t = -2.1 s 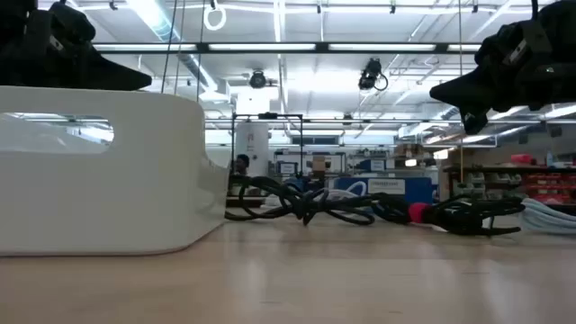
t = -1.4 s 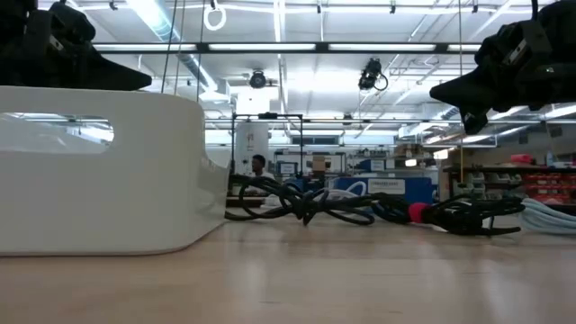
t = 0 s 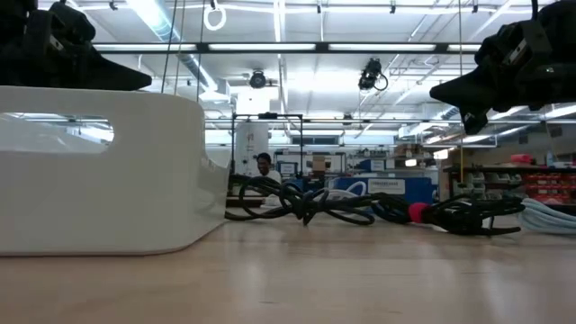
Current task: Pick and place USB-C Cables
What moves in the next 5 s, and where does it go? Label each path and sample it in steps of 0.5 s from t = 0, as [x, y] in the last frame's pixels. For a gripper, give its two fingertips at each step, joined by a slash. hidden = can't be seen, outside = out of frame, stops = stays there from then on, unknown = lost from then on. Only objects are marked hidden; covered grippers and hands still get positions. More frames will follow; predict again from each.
right gripper: [430, 91]/[431, 95] [429, 84]/[429, 88] [427, 76]/[427, 81] [426, 67]/[426, 72] [428, 51]/[428, 56] [421, 55]/[420, 59] [375, 34]/[376, 39] [325, 22]/[327, 27] [317, 52]/[320, 59] [346, 124]/[340, 112] [333, 168]/[322, 160]

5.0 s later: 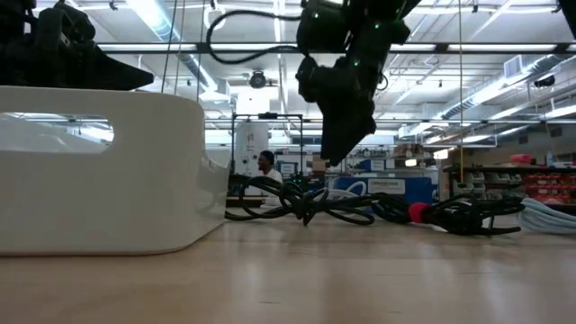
white coiled cable: [315, 200] [315, 200] [315, 200] [317, 198] [311, 184] [293, 143] [274, 97] [255, 32] hidden hidden hidden
right gripper: [334, 166]/[323, 158] [314, 196]/[305, 185] [312, 210]/[304, 202] [316, 208]/[311, 203] [308, 190]/[303, 186] [293, 155]/[288, 150] [274, 110]/[270, 105] [250, 42]/[247, 37] outside outside outside

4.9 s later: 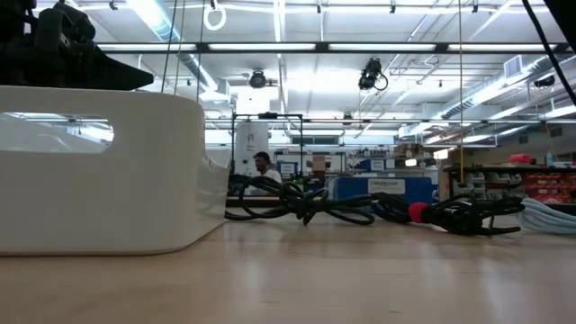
white coiled cable: hidden hidden hidden hidden hidden [193, 16] [191, 15] [182, 35] [153, 15] [109, 26] [110, 77]
right gripper: outside outside outside outside outside [167, 13]/[173, 14] [175, 17]/[179, 19] [177, 58]/[182, 57] [143, 31]/[149, 31] [96, 41]/[103, 40] [121, 103]/[124, 98]

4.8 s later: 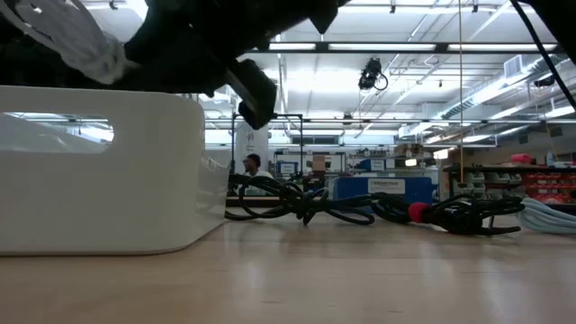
white coiled cable: [101, 56] [125, 110] [144, 142] [155, 142] hidden hidden hidden hidden hidden hidden hidden
white plastic bin: [108, 170] [110, 171] [120, 170] [143, 168] [132, 169] [121, 169] stops
right gripper: [104, 82]/[111, 77] [146, 135]/[143, 129] [175, 164]/[165, 158] [186, 159]/[173, 153] [195, 135]/[153, 122] [196, 103]/[151, 96] [224, 102]/[197, 102] [292, 126]/[274, 122] [360, 150]/[351, 143] [406, 175]/[398, 167] [430, 201]/[420, 193]

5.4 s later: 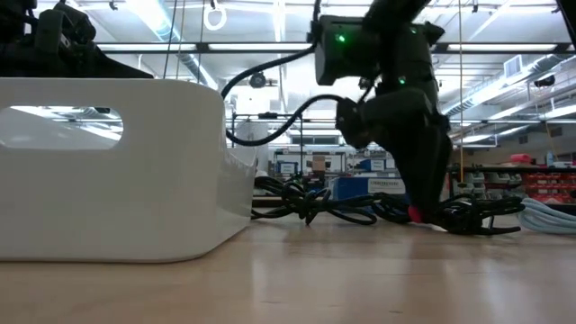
black cable with red strap: [445, 214] [449, 214] [446, 212] [392, 139] [353, 57] [328, 2] hidden hidden hidden hidden hidden
right gripper: [429, 222]/[419, 214] [430, 224]/[425, 218] [426, 221]/[423, 217] [379, 145]/[377, 140] [345, 73]/[343, 68] outside outside outside outside outside outside

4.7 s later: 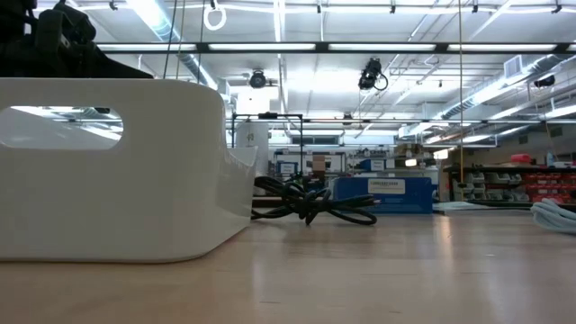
black cable with red strap: hidden hidden hidden [192, 7] [186, 60] [179, 62] [174, 53] [168, 40] [150, 31] [149, 45] [169, 86]
right gripper: outside outside outside outside [165, 70]/[166, 62] [173, 58]/[169, 48] [166, 46]/[161, 35] [150, 30]/[145, 19] [141, 23]/[134, 15] [151, 52]/[143, 47] [179, 119]/[170, 112]

